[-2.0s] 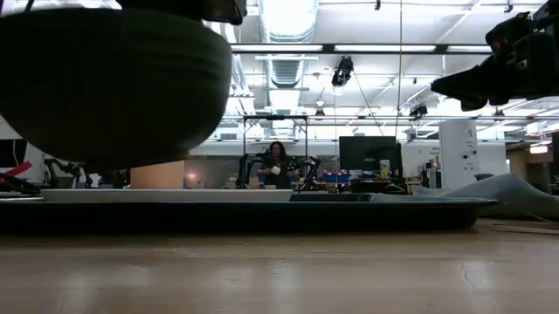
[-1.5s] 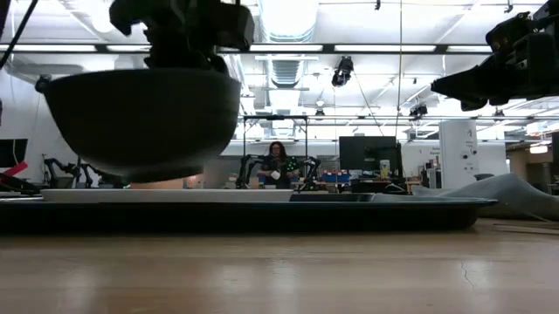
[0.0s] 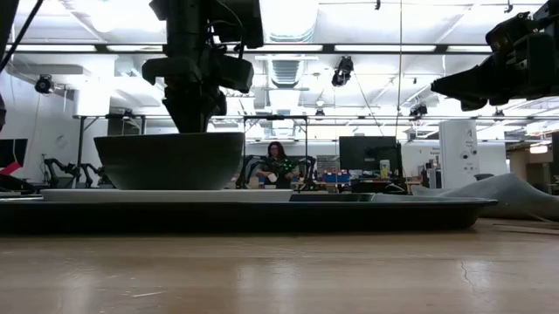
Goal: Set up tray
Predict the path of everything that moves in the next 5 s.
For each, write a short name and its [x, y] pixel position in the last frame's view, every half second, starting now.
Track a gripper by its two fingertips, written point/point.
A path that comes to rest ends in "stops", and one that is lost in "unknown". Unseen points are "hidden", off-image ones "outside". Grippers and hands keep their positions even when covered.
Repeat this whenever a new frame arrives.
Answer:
robot's left gripper: [199, 141]/[199, 141] [197, 144]/[197, 144] [198, 144]/[198, 144] [200, 143]/[197, 143] [200, 141]/[198, 140] [208, 129]/[206, 127] [224, 116]/[224, 114] [243, 52]/[238, 44] outside outside outside

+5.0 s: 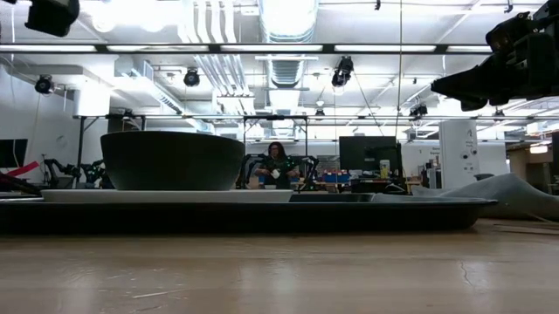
robot's right gripper: [433, 86]/[430, 88] [433, 86]/[430, 88] [433, 86]/[430, 88] [433, 86]/[430, 88] [433, 86]/[430, 88] [433, 86]/[430, 88] [433, 86]/[430, 88] [433, 85]/[430, 87] [433, 83]/[430, 86] [433, 82]/[430, 86] [442, 34]/[437, 41]

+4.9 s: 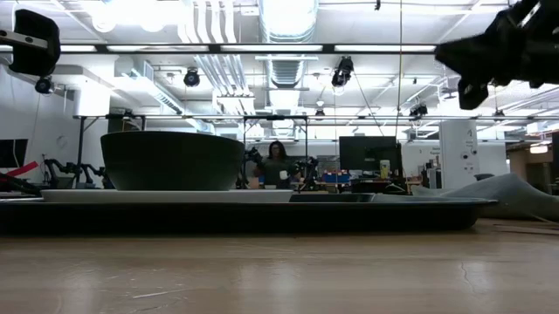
robot's right gripper: [438, 48]/[434, 55] outside/[453, 4] [433, 28]/[429, 36] [481, 117]/[487, 122] [485, 69]/[491, 78] outside [545, 24]/[556, 27] [532, 95]/[542, 98] [512, 122]/[520, 126] [488, 141]/[511, 148] [484, 177]/[508, 185]

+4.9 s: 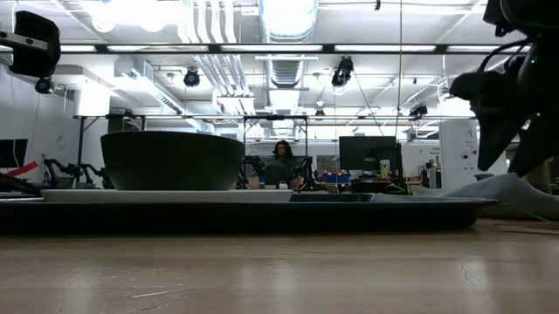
gray cloth napkin: [498, 197] [498, 197] [483, 194] [430, 183] [377, 173] [335, 165] [335, 163] [335, 162] [364, 182] [383, 183] [385, 192]
robot's right gripper: [483, 171]/[508, 180] [474, 185]/[489, 191] [455, 176]/[455, 176] [417, 144]/[417, 144] [357, 130]/[357, 130] [323, 140]/[323, 140] [329, 135]/[329, 135] [354, 146]/[354, 146] [390, 182]/[390, 182] [428, 177]/[419, 186] [391, 167]/[385, 173]

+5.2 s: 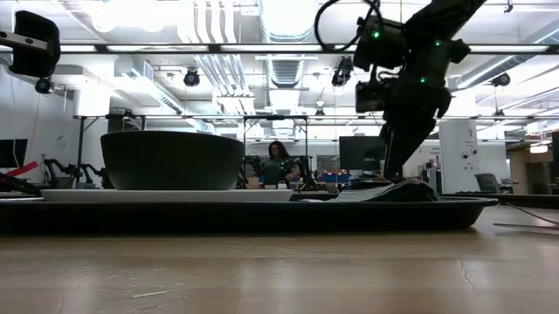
metal fork: [548, 219] [548, 219] [548, 219] [548, 219] [548, 219] [548, 219] [548, 219] [548, 219] [548, 219] [548, 219] [547, 179]
robot's right gripper: [389, 174]/[386, 178] [373, 210]/[370, 210] [371, 206]/[359, 205] [378, 175]/[370, 177] [442, 138]/[437, 147] [527, 131]/[513, 139] outside outside outside outside outside

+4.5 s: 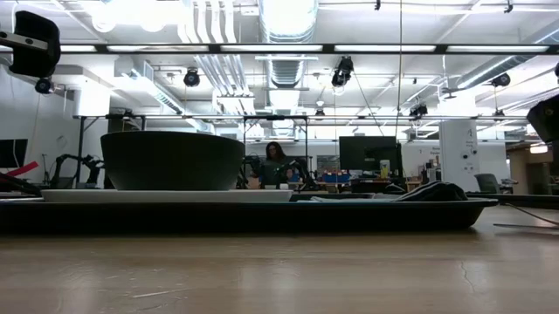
metal fork: [548, 219] [547, 179] [546, 140] [507, 113] [407, 137] [374, 170] [373, 184] [381, 193] [385, 198] stops
robot's right gripper: outside outside outside [516, 117]/[517, 117] [384, 148]/[385, 148] [360, 180]/[361, 180] [361, 190]/[361, 190] [369, 210]/[370, 210] [364, 211]/[367, 211] [362, 197]/[377, 197] [364, 146]/[377, 149]

